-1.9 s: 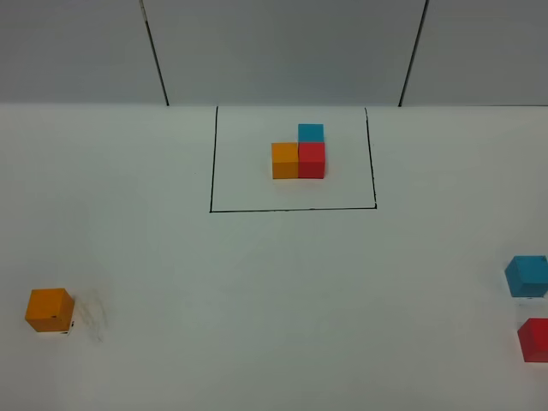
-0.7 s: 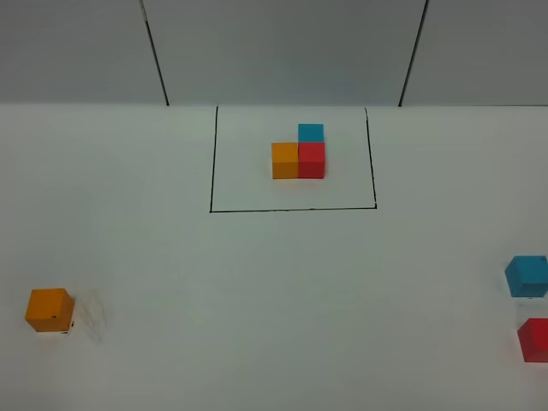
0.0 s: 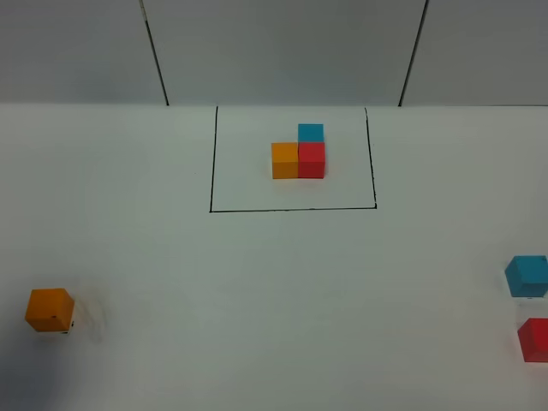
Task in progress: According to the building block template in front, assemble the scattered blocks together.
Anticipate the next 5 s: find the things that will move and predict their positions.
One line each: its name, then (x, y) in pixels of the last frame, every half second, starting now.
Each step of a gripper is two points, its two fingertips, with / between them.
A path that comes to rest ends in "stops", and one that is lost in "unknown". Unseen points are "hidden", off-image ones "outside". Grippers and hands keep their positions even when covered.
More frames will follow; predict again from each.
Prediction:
orange block: (50, 310) (50, 310) (50, 310) (50, 310) (50, 310) (50, 310) (50, 310) (48, 308) (80, 270) (187, 226) (250, 245)
left gripper: outside (7, 289)/(0, 295) (34, 278)/(0, 285) (54, 293)/(0, 300) (69, 304)/(2, 311) (76, 307)/(7, 314) (70, 311)/(17, 316) (64, 312)/(20, 312) (93, 276)/(62, 259) (183, 248)/(180, 216) (248, 269)/(247, 233)

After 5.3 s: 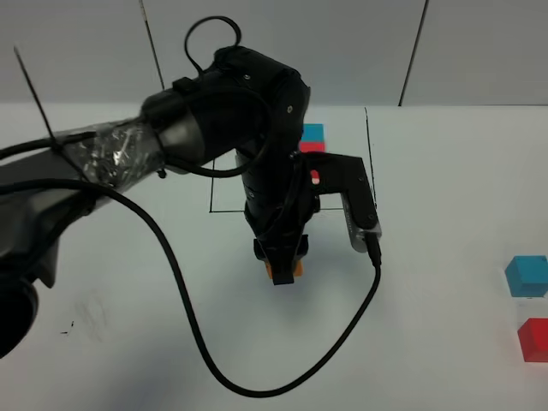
orange block: (284, 257) (283, 286) (287, 289) (286, 291) hidden (286, 291) stops
left gripper: (283, 282)/(283, 244) (288, 306)/(285, 271) (291, 312)/(288, 276) (287, 316)/(287, 273) (295, 290)/(296, 242) (274, 174)/(260, 149) (141, 47)/(114, 42) (24, 17)/(0, 9) outside outside outside

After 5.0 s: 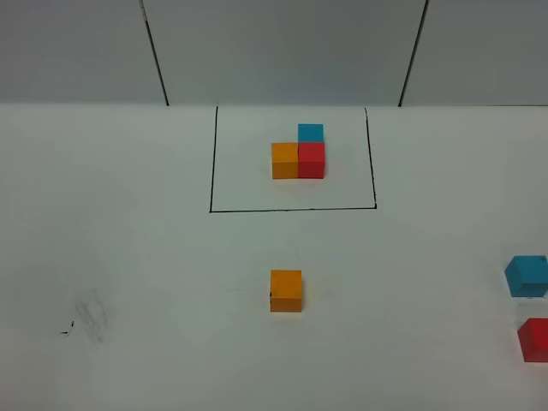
right gripper: outside outside outside outside outside outside (546, 344)/(546, 344) (536, 338)/(546, 338) (525, 341)/(546, 341) (514, 351)/(546, 349) (516, 350)/(546, 349)

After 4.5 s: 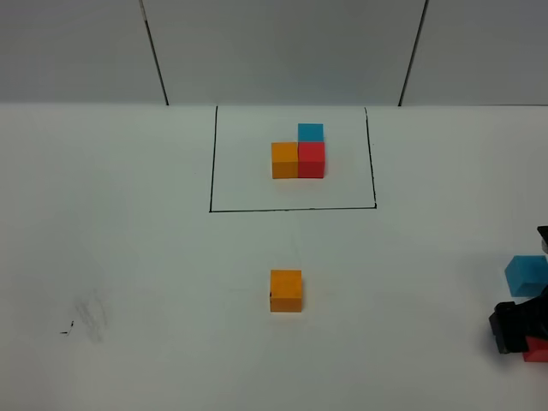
red block: (537, 340) (535, 341) (533, 341) (534, 336) (498, 294) (442, 274) (386, 266) (345, 268) (333, 274) (325, 272) (324, 279)
right gripper: (514, 351)/(546, 349) (516, 350)/(546, 349) (519, 350)/(546, 348) (521, 344)/(546, 342) (486, 314)/(510, 289) (440, 304)/(451, 267) (392, 300)/(392, 260) (353, 303)/(351, 262) (344, 311)/(339, 269) (338, 311)/(332, 268) (336, 316)/(331, 275)

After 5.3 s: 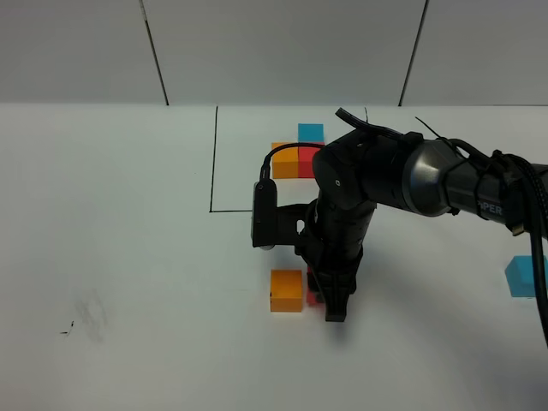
red block: (323, 283) (313, 288) stops
right gripper: (335, 319)/(330, 278) (327, 324)/(321, 282) (328, 327)/(321, 284) (327, 330)/(321, 283) (324, 332)/(320, 276) (330, 299)/(335, 248) (385, 262)/(401, 227) (488, 238)/(516, 226) (509, 254)/(546, 249) (504, 276)/(546, 272) (497, 283)/(546, 281)

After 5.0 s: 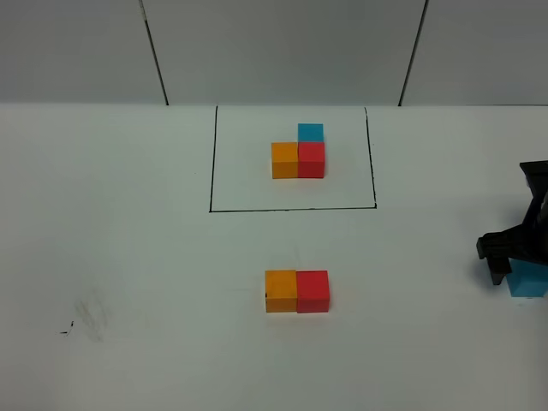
blue block: (527, 276) (529, 266) (531, 256) (437, 201) (382, 215) (329, 230) (322, 241) (316, 247) (316, 251) (316, 258) (313, 263)
right gripper: (497, 283)/(546, 282) (505, 274)/(546, 271) (513, 265)/(546, 261) (417, 209)/(458, 205) (363, 223)/(402, 221) (310, 237)/(348, 237) (303, 249)/(341, 247) (296, 255)/(335, 253) (297, 260)/(335, 257) (297, 266)/(335, 264) (294, 270)/(332, 270)

